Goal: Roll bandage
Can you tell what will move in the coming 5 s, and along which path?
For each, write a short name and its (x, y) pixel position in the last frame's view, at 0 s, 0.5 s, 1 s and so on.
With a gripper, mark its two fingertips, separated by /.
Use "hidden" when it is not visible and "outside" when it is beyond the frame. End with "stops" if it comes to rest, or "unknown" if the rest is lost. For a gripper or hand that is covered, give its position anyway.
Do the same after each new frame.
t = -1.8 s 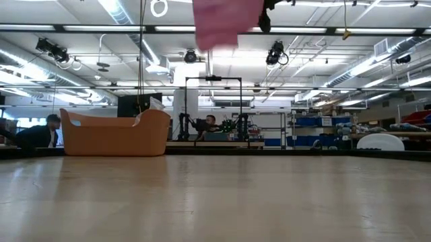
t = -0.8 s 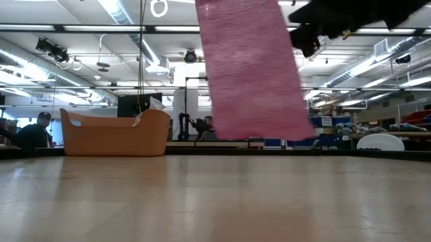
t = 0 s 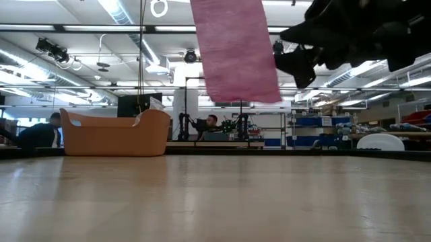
pink bandage: (234, 37) (235, 25) (242, 3) (216, 4) (209, 18) (232, 18) (265, 2) (250, 2) (248, 13) (255, 27) (261, 40)
robot's left gripper: outside outside outside outside (163, 40)/(164, 40) (197, 44)/(198, 44) outside outside outside outside outside
robot's right gripper: (279, 38)/(265, 61) (244, 75)/(240, 83) (257, 36)/(257, 37) outside outside outside outside (240, 13)/(240, 13) (231, 42)/(231, 44) (239, 16)/(239, 28) (296, 28)/(294, 37)

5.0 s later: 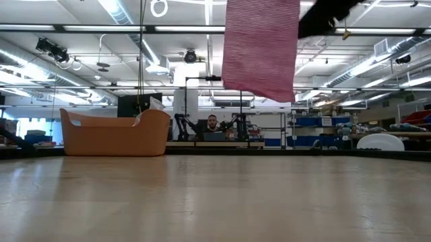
pink bandage: (261, 40) (257, 24) (260, 17) (252, 12) (241, 7) hidden hidden hidden hidden hidden hidden
robot's left gripper: outside outside outside outside outside (207, 20)/(208, 20) outside outside outside outside outside
robot's right gripper: (296, 28)/(294, 37) (317, 36)/(308, 49) (295, 15)/(282, 43) (264, 31)/(261, 41) outside outside outside outside outside outside outside

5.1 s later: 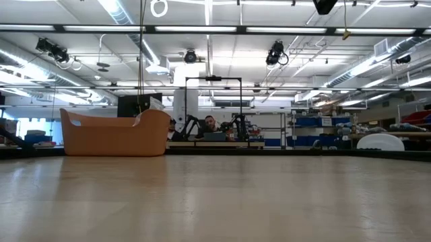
pink bandage: hidden hidden hidden hidden hidden hidden hidden (240, 14) (243, 12) (244, 38) (201, 78)
robot's left gripper: outside outside outside outside outside outside outside outside outside (229, 17)/(229, 16) (182, 33)/(181, 31)
robot's right gripper: outside outside outside outside outside outside outside (272, 3)/(271, 22) outside/(281, 11) outside outside

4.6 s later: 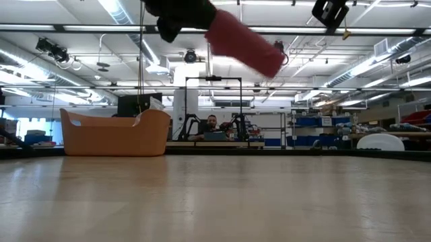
pink bandage: (244, 44) (190, 86) (153, 119) (153, 124) (161, 117) (160, 119) (159, 120) (151, 121) (144, 123) (148, 128) (143, 127)
robot's left gripper: (225, 26)/(225, 25) (168, 43)/(167, 41) (144, 103)/(143, 103) (159, 90)/(154, 87) (155, 93)/(154, 92) (158, 94)/(153, 92) (156, 94)/(155, 93) (158, 95)/(149, 91) (148, 96)/(139, 92) (152, 96)/(149, 94) (171, 72)/(166, 69)

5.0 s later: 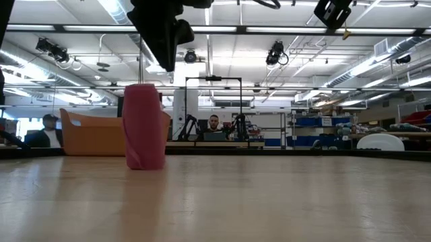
robot's left gripper: (171, 72)/(166, 69) (179, 59)/(177, 57) outside outside (232, 5)/(232, 4) (233, 9)/(233, 8) (232, 11)/(232, 10) (227, 18)/(227, 17) (215, 30)/(215, 30) (216, 38)/(216, 37) (239, 1)/(239, 0)
robot's right gripper: outside outside outside/(412, 75) outside outside (377, 86)/(372, 87) outside outside (402, 125)/(401, 125) (388, 99)/(386, 100) (406, 136)/(392, 136)

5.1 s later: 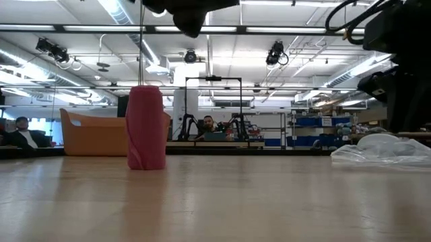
clear plastic zipper bag: (385, 153) (385, 153) (385, 153) (380, 154) (358, 127) (327, 94) (301, 67) (292, 55) (289, 63) (284, 63) (275, 52)
robot's left gripper: outside (223, 10)/(223, 9) (222, 26)/(222, 25) (220, 40)/(220, 40) (228, 23)/(228, 22) outside outside outside outside (243, 5)/(243, 5) outside
robot's right gripper: (403, 132)/(389, 133) (413, 131)/(394, 135) (422, 162)/(400, 159) (394, 170)/(384, 166) (381, 127)/(381, 127) (329, 38)/(329, 38) (311, 7)/(311, 7) outside outside (330, 10)/(329, 11) (344, 23)/(342, 26)

